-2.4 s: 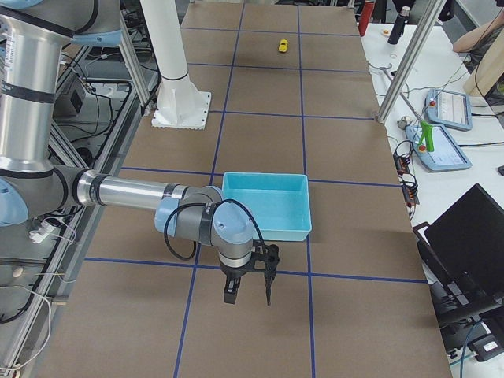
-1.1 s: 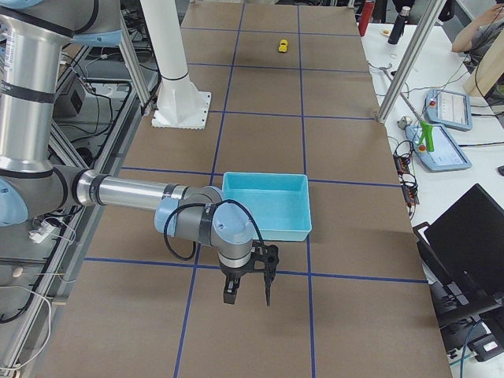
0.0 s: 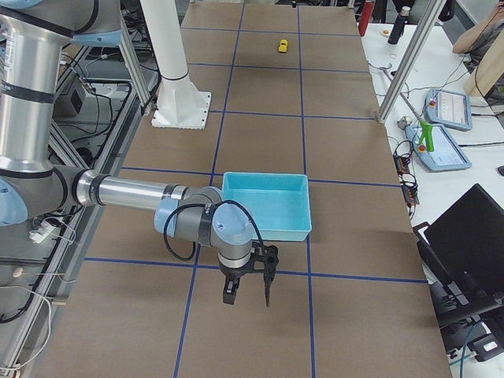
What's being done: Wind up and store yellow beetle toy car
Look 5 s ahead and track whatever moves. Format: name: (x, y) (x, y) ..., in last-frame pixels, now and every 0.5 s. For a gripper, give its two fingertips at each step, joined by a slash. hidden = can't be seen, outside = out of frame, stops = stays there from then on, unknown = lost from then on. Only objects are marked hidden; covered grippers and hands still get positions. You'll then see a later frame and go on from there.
robot's left gripper: (299, 0)/(295, 5) (293, 22)/(284, 25) (294, 26)/(279, 27) (292, 30)/(277, 29) (292, 37)/(277, 35) (290, 39)/(276, 37) (290, 44)/(277, 42) (290, 47)/(277, 45) stops

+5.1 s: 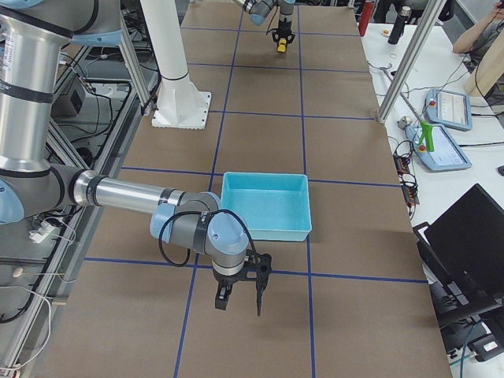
yellow beetle toy car: (281, 46) (280, 41) (278, 40) (276, 39) (274, 39) (273, 39) (271, 39) (270, 38) stops
robot's left gripper: (286, 48)/(279, 47) (285, 44)/(278, 44) (281, 41)/(273, 40) (279, 41)/(272, 41) (278, 42)/(271, 42) (277, 43)/(270, 42) (275, 42)/(268, 41) stops

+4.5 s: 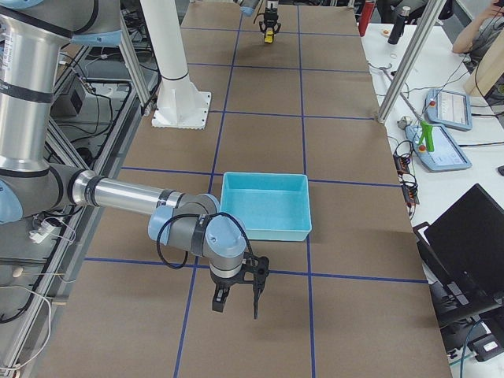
yellow beetle toy car: (269, 36) (269, 35) (268, 34) (267, 34) (267, 33) (266, 33) (266, 33) (263, 45) (257, 64) (248, 94) (245, 107)
robot's left gripper: (273, 39)/(266, 38) (273, 38)/(266, 37) (272, 37)/(265, 37) (272, 36)/(265, 36) (271, 36)/(264, 36) (271, 35)/(264, 35) (271, 35)/(264, 34) (276, 31)/(263, 31) (277, 30)/(264, 30) (278, 30)/(265, 30) (281, 27)/(268, 27)

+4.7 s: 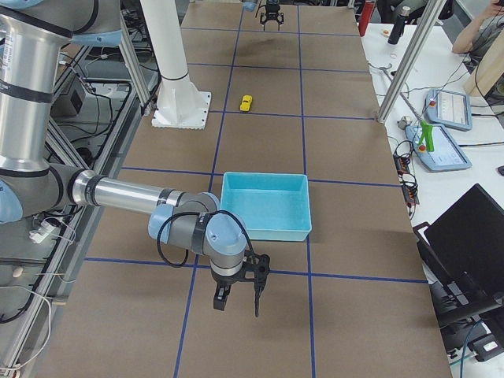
yellow beetle toy car: (246, 103) (244, 109) (242, 116) (242, 117) (242, 117) (242, 117) hidden hidden hidden (242, 117) hidden
robot's left gripper: (279, 30)/(266, 30) (283, 26)/(270, 26) (293, 22)/(281, 25) (302, 17)/(292, 23) (303, 0)/(298, 7) outside/(293, 0) outside/(285, 1) outside outside outside outside
robot's right gripper: (230, 272)/(222, 302) (231, 271)/(224, 301) (240, 262)/(234, 292) (261, 247)/(261, 276) (289, 211)/(298, 235) (305, 174)/(319, 192) (299, 137)/(318, 150) (286, 113)/(308, 120) (271, 111)/(292, 112) (259, 117)/(278, 116) (255, 108)/(273, 109)

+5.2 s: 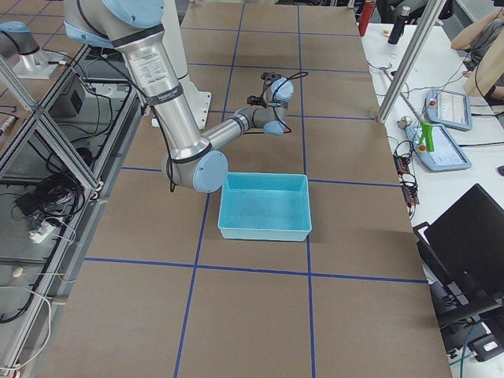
robot's right gripper: (252, 104)/(270, 106) (242, 102)/(259, 108) (241, 107)/(258, 113) (237, 106)/(255, 108) (226, 114)/(243, 114) (236, 115)/(254, 116) (233, 115)/(251, 117) (235, 116)/(252, 118) (229, 118)/(245, 121) (238, 119)/(253, 121) (239, 119)/(250, 121)

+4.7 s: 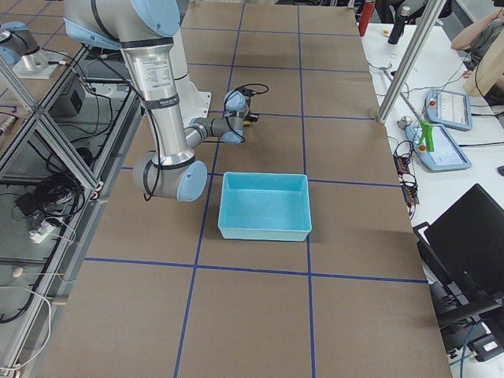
yellow beetle toy car: (243, 119) (243, 118) (242, 116) (243, 115) (254, 113) (271, 112) (286, 114) (283, 148) (281, 182) (280, 202) (281, 211)
robot's right gripper: (241, 119)/(252, 121) (239, 119)/(249, 120) (236, 117)/(251, 118) (237, 113)/(252, 115) (243, 113)/(254, 115) (262, 112)/(272, 114) (279, 111)/(289, 116) (276, 154)/(288, 158) (269, 191)/(282, 195) (279, 197)/(292, 202) (278, 193)/(295, 202)

